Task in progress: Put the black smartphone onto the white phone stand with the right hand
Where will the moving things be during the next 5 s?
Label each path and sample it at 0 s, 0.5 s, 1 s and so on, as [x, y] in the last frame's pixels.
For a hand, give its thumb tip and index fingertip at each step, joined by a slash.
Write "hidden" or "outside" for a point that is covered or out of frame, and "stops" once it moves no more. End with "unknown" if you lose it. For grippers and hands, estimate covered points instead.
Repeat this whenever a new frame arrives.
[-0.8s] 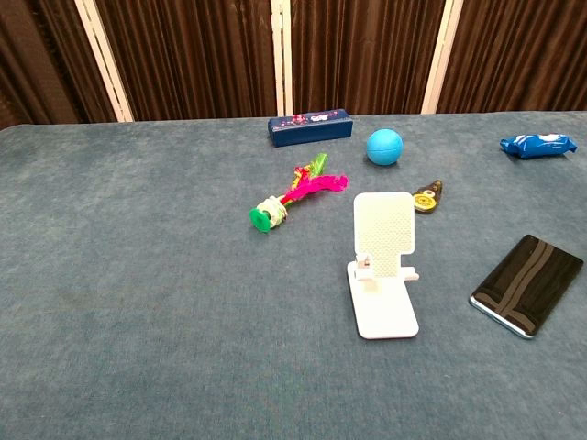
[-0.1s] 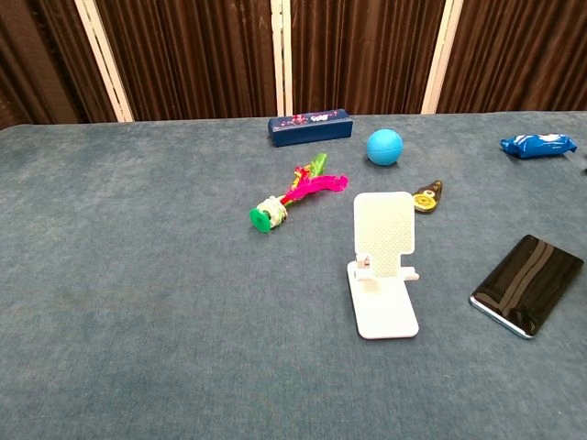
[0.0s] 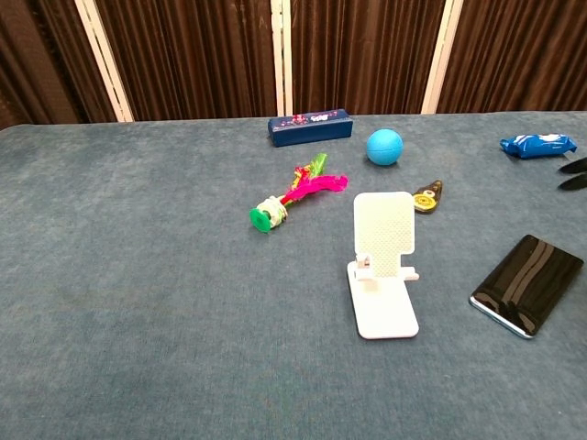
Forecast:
black smartphone: [527, 285] [527, 285] [527, 285] [529, 286] [541, 269] [544, 218] [509, 143] [445, 166] [414, 178] [410, 190] [408, 199]
right robot hand: [585, 234]/[558, 187] [585, 280]/[491, 247] [585, 293]/[472, 261] [584, 296]/[482, 268] [585, 276]/[497, 251] [584, 224]/[501, 200] [549, 151]/[467, 131] [481, 175]/[400, 175] [449, 187]/[367, 194] [444, 199]/[365, 208] [443, 208]/[365, 217]

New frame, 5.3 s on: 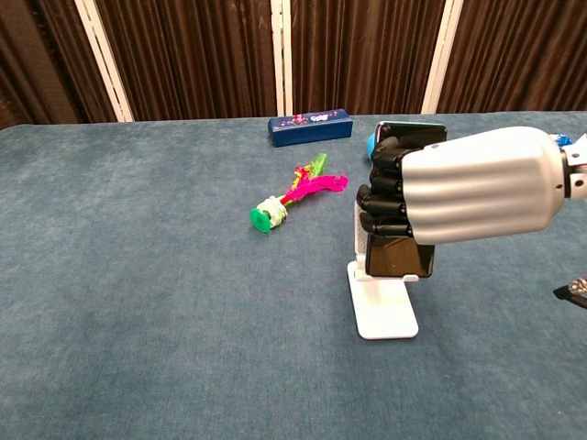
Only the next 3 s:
black smartphone: [405, 200] [399, 201] [397, 200] [389, 196] [391, 201] stops
right robot hand: [439, 209]/[361, 217] [434, 210]/[356, 219] [435, 207]/[354, 220] [434, 209]/[348, 223] [462, 159]/[362, 161] [491, 96]/[378, 79] outside

